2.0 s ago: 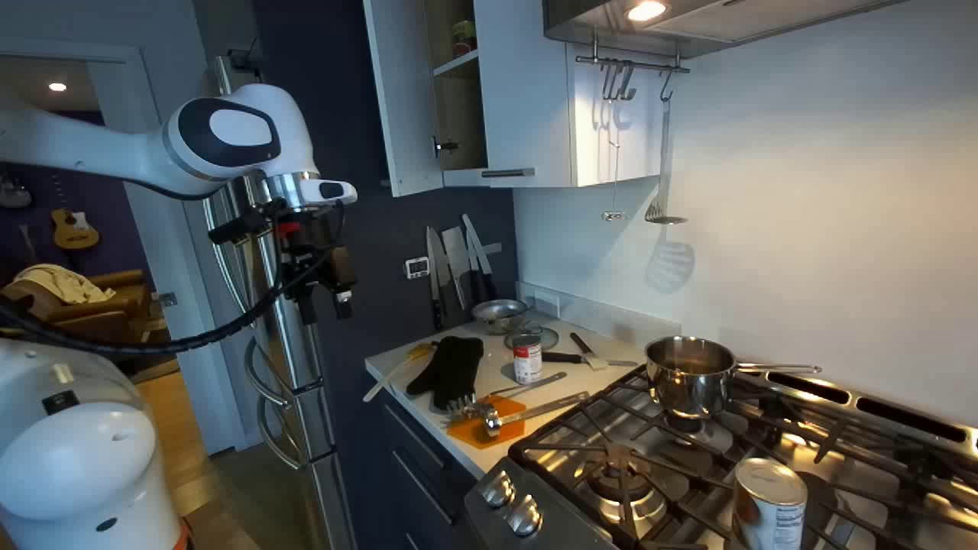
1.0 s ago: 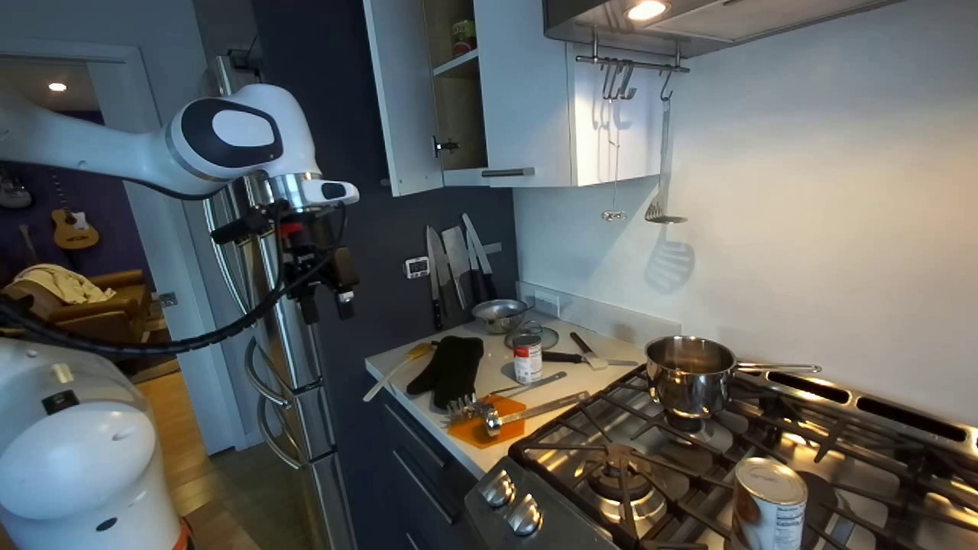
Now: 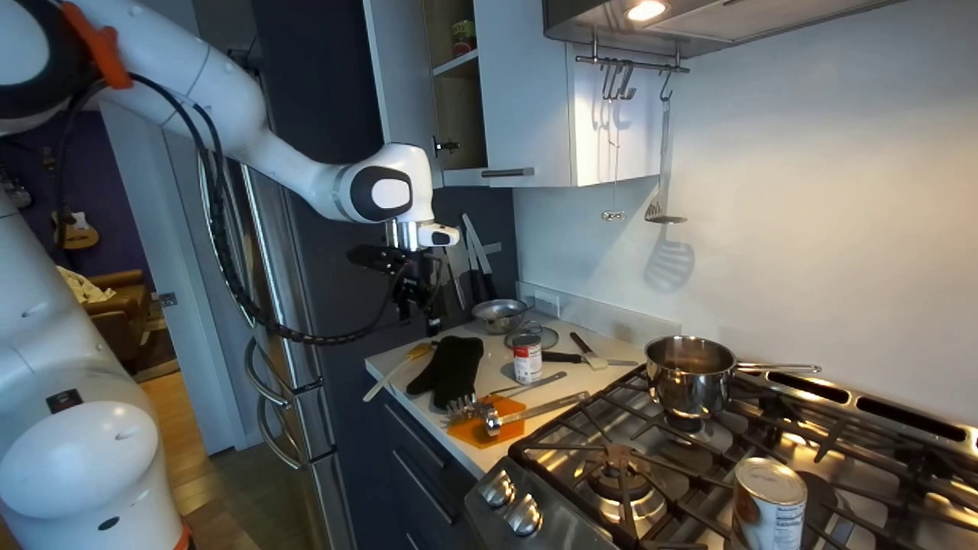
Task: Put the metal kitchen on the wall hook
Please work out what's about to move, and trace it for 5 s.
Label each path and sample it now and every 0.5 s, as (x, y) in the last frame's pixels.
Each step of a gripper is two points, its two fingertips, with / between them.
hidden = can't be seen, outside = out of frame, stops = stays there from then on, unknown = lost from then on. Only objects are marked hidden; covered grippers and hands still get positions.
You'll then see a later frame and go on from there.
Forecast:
gripper: (433, 336)/(407, 326) (458, 335)/(433, 325) (459, 334)/(434, 323) (472, 349)/(449, 338) (486, 369)/(465, 356) (493, 382)/(473, 368) (500, 383)/(482, 375) (496, 376)/(482, 377) (502, 376)/(488, 382) (503, 375)/(491, 382) (503, 379)/(493, 392)

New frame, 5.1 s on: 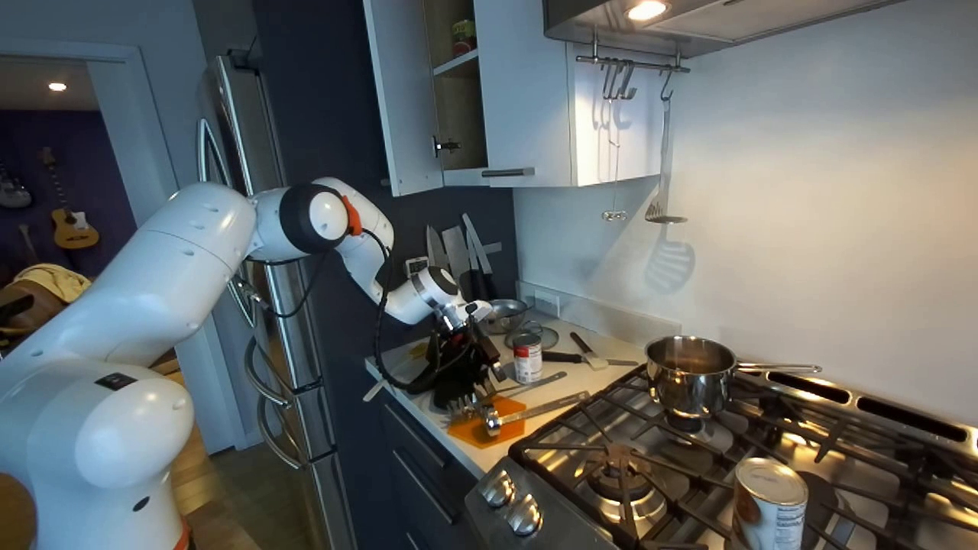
metal pasta server spoon: (503, 393) (503, 393) (507, 395) (511, 397) (515, 399) (515, 399) (515, 400) (515, 400) (516, 400) (512, 387) (511, 368)
gripper: (504, 379)/(494, 393) (506, 380)/(499, 398) (509, 384)/(504, 398) (509, 386)/(506, 395) (508, 388)/(506, 393) (508, 382)/(504, 397) (509, 389)/(507, 402) (512, 397)/(510, 407) (511, 402)/(511, 403) (506, 389)/(506, 390) (504, 371)/(504, 372)

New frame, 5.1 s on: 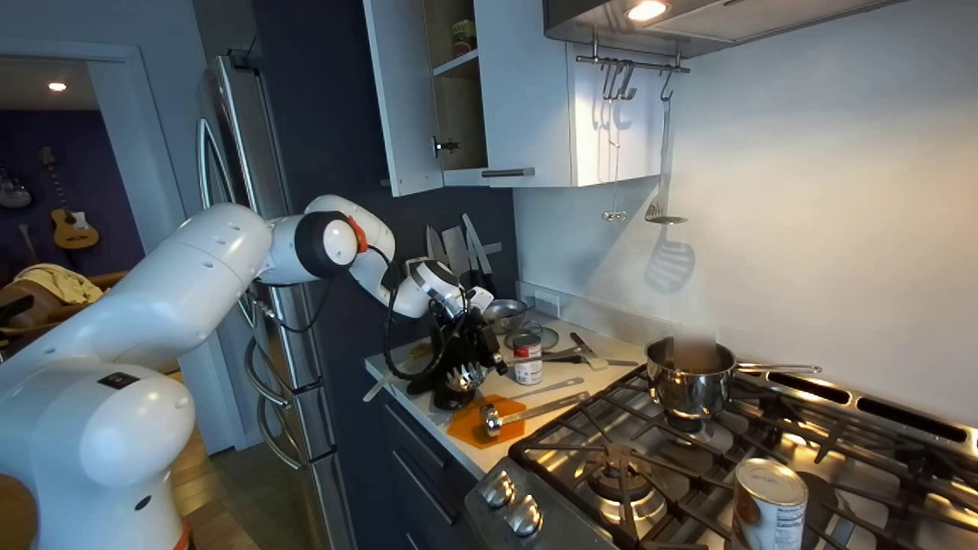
metal pasta server spoon: (510, 365) (530, 342) (551, 332) (566, 291) (570, 239) (579, 222) (589, 212) (590, 187) (587, 167) stops
gripper: (505, 369)/(505, 370) (524, 349)/(524, 350) (539, 349)/(539, 350) (565, 318)/(565, 319) (566, 249)/(566, 250) (587, 243)/(587, 243) (587, 244)/(587, 245) (591, 213)/(591, 214) (590, 189)/(590, 189) stops

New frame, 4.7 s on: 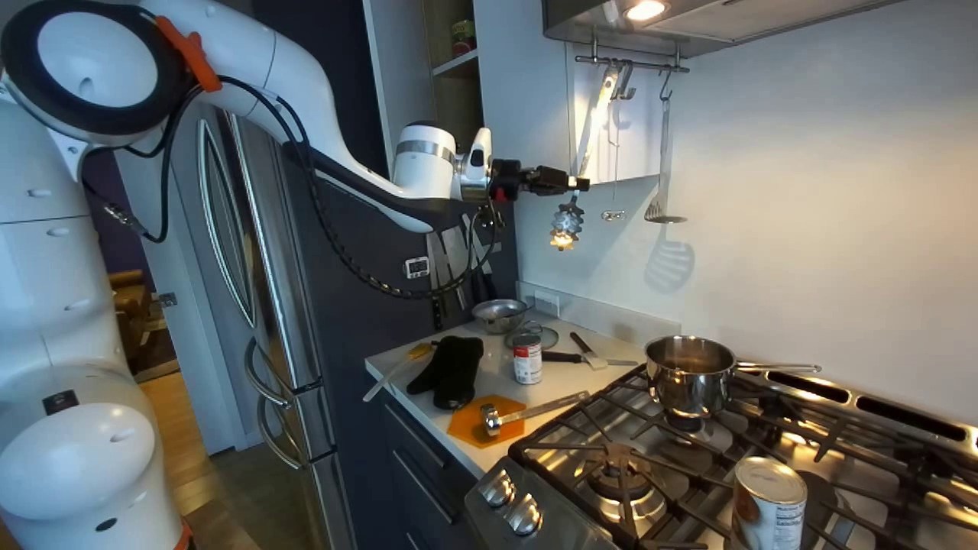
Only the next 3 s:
metal pasta server spoon: (582, 160) (585, 165) (587, 171) (591, 181) (610, 182) stops
gripper: (590, 184)/(589, 185) (592, 190)/(591, 190) (594, 193)/(593, 193) (589, 196)/(588, 197) (592, 194)/(586, 199) (585, 206)/(574, 217) (556, 236)/(542, 249)

